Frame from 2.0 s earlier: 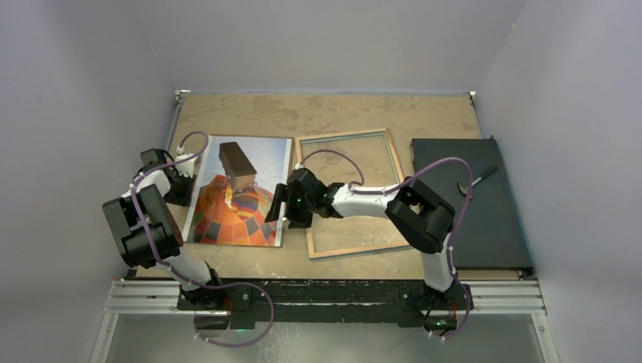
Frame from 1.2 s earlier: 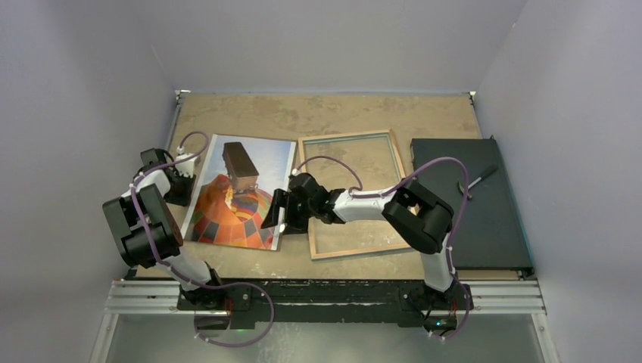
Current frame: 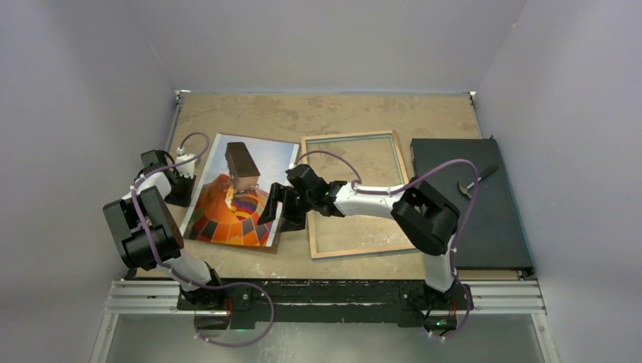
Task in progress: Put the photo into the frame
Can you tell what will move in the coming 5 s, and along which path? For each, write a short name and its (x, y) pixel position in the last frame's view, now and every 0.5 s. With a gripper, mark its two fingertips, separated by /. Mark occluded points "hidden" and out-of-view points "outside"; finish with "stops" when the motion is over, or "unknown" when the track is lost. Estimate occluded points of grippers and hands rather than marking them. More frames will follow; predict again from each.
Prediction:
robot's left gripper: (188, 205)/(193, 206) (188, 204)/(192, 205) (188, 204)/(192, 205) (189, 205)/(194, 206) (186, 204)/(191, 205) (189, 208)/(195, 209) (191, 197)/(198, 198) (199, 203)/(207, 206) (197, 202)/(205, 204) (197, 202)/(205, 204) (190, 189)/(199, 192)
robot's right gripper: (259, 223)/(278, 230) (253, 211)/(267, 219) (249, 201)/(261, 210) (262, 207)/(271, 215) (269, 208)/(275, 214) (272, 209)/(275, 212) (277, 213)/(280, 216) (283, 218)/(284, 219) (286, 219)/(286, 220) (289, 220)/(289, 220) (289, 207)/(289, 207)

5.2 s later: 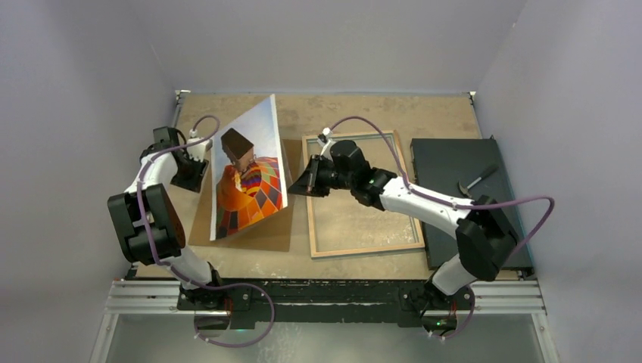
hot-air balloon photo: (247, 172) (235, 184) (237, 187) stops
wooden picture frame: (360, 193) (360, 193) (360, 193) (360, 193) (360, 193) (360, 193) (360, 193) (359, 196) (356, 203) stops
clear glazing sheet: (360, 193) (360, 193) (358, 193) (339, 193) (335, 193) (333, 193) (331, 193) (329, 194) (326, 196) (325, 197) (321, 199)
robot's left gripper: (189, 187)/(199, 191) (194, 194)/(203, 197) (212, 191)/(221, 195) (249, 178)/(257, 184) (260, 182)/(267, 189) (259, 185)/(266, 192) (260, 188)/(267, 194) (265, 183)/(271, 188) stops
robot's right gripper: (290, 190)/(290, 190) (310, 188)/(310, 188) (353, 178)/(353, 178) (389, 212)/(389, 212) (375, 214)/(399, 228) (366, 180)/(390, 191) (359, 178)/(379, 187) (353, 178)/(369, 186) (352, 187)/(362, 197) (354, 191)/(367, 200) (359, 183)/(379, 190)

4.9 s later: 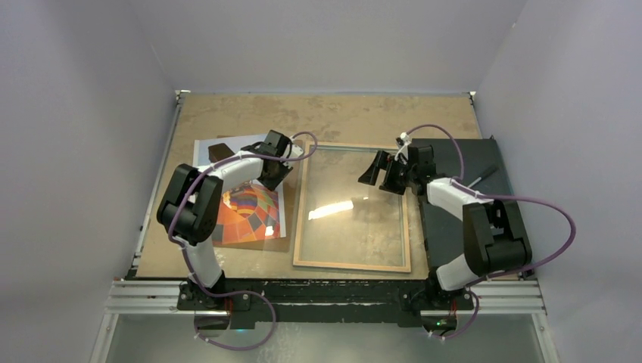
hot-air balloon photo: (240, 190) (240, 190) (240, 190) (240, 190) (240, 190) (240, 190) (240, 189) (239, 188) (219, 186) (209, 185) (209, 185)
brown backing board: (250, 193) (250, 193) (250, 193) (250, 193) (250, 193) (250, 193) (251, 192) (251, 192) (233, 188) (224, 185) (224, 185)
clear glazing sheet: (322, 199) (319, 199) (317, 199) (315, 199) (319, 199) (339, 191) (349, 194) (353, 196) (353, 198) (353, 199) (355, 193)
robot's left gripper: (266, 182)/(271, 187) (266, 182)/(272, 187) (266, 182)/(271, 187) (266, 182)/(271, 187) (267, 182)/(273, 187) (266, 171)/(278, 180) (280, 174)/(292, 184) (286, 177)/(297, 187) (261, 170)/(273, 178) (274, 176)/(290, 188) (295, 183)/(305, 190)
robot's right gripper: (360, 180)/(379, 186) (347, 182)/(366, 188) (343, 191)/(357, 198) (343, 193)/(348, 197) (347, 195)/(349, 196) (365, 167)/(365, 167) (384, 166)/(384, 166) (386, 169)/(386, 169) (385, 173)/(385, 173) (385, 175)/(385, 175) (391, 164)/(391, 164)

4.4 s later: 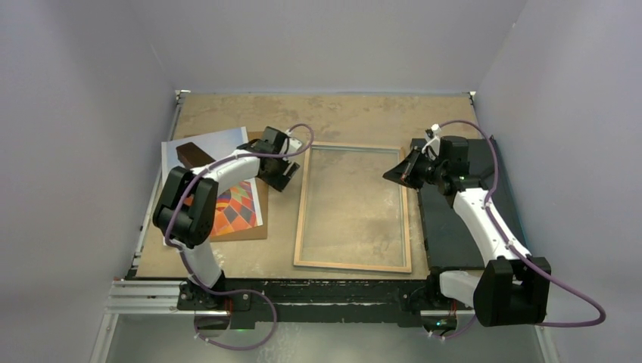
wooden picture frame: (354, 207) (354, 207) (354, 207) (354, 207) (350, 208) (341, 204) (338, 195) stops
clear glazing sheet: (353, 200) (355, 194) (357, 189) (356, 189) (355, 190) (352, 186) (345, 177) (341, 171) (340, 168) (337, 162) (329, 161)
robot's left gripper: (266, 176)/(282, 187) (293, 182)/(305, 190) (298, 178)/(302, 181) (289, 181)/(304, 188) (299, 190)/(306, 193) (292, 180)/(296, 181) (290, 173)/(294, 173) (291, 174)/(294, 174) (269, 174)/(291, 175) (230, 127)/(260, 131) (210, 137)/(238, 136)
robot's right gripper: (385, 175)/(385, 175) (390, 164)/(390, 164) (391, 164)/(391, 164) (389, 167)/(389, 167) (389, 167)/(389, 167) (386, 164)/(386, 164) (376, 151)/(376, 151) (371, 144)/(371, 144) (368, 138)/(368, 138) (366, 128)/(366, 128) (349, 118)/(349, 118)

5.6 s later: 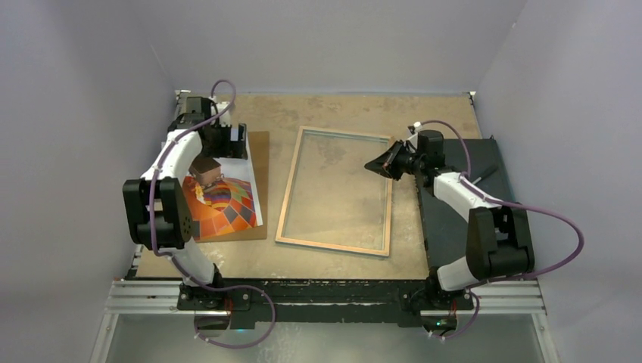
robot's left gripper: (220, 156)/(247, 157) (251, 164)/(275, 171) (254, 169)/(274, 175) (258, 173)/(276, 178) (268, 179)/(280, 183) (274, 181)/(283, 184) (277, 183)/(284, 186) (273, 173)/(279, 176) (265, 170)/(280, 174) (263, 170)/(275, 173) (269, 181)/(277, 184)
robot's right gripper: (366, 165)/(366, 165) (368, 175)/(368, 175) (370, 179)/(370, 179) (371, 185)/(371, 185) (373, 180)/(373, 180) (374, 178)/(374, 178) (368, 161)/(368, 161) (366, 154)/(366, 154) (358, 149)/(358, 149) (359, 170)/(359, 170) (361, 175)/(361, 175)

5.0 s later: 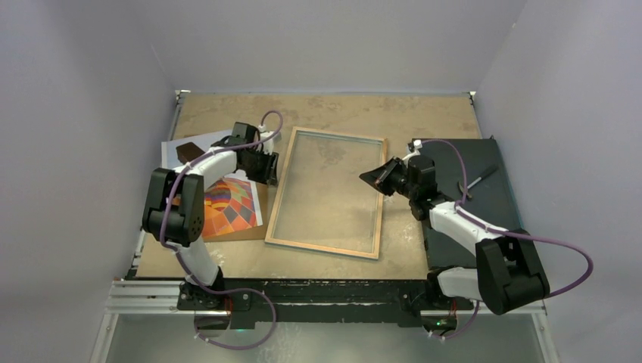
robot's right gripper: (361, 175)/(361, 175) (361, 176)/(361, 176) (362, 175)/(362, 175) (360, 171)/(360, 171) (355, 166)/(355, 166) (351, 164)/(351, 164) (351, 163)/(351, 163) (353, 165)/(353, 165) (356, 168)/(356, 168) (357, 171)/(357, 171) (359, 176)/(359, 176)

